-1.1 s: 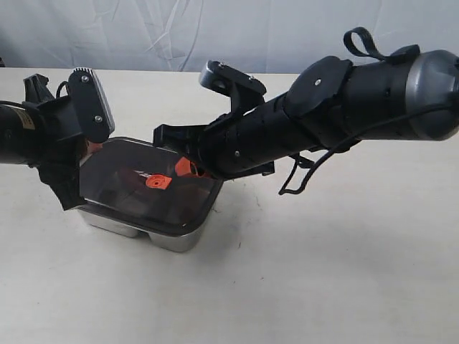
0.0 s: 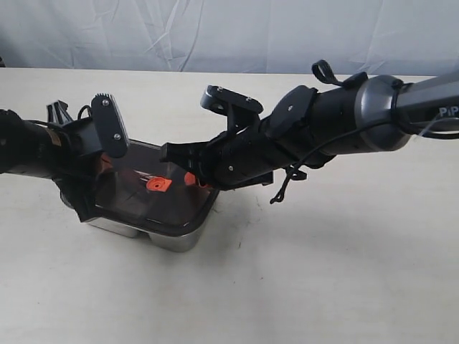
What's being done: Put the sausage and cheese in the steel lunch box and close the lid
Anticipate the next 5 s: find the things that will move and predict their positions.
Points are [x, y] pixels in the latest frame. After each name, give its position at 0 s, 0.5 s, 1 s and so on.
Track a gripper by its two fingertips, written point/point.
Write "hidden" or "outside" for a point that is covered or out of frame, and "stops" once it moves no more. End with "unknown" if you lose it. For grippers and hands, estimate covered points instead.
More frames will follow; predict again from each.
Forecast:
robot's left gripper: [109, 168]/[109, 168] [113, 168]/[113, 168] [114, 166]/[115, 166] [77, 75]/[78, 75] outside outside outside outside outside outside outside
robot's right gripper: [187, 184]/[187, 184] [186, 187]/[186, 187] [184, 193]/[184, 193] [191, 138]/[191, 138] [329, 155]/[329, 155] [377, 108]/[377, 108] outside outside outside stops

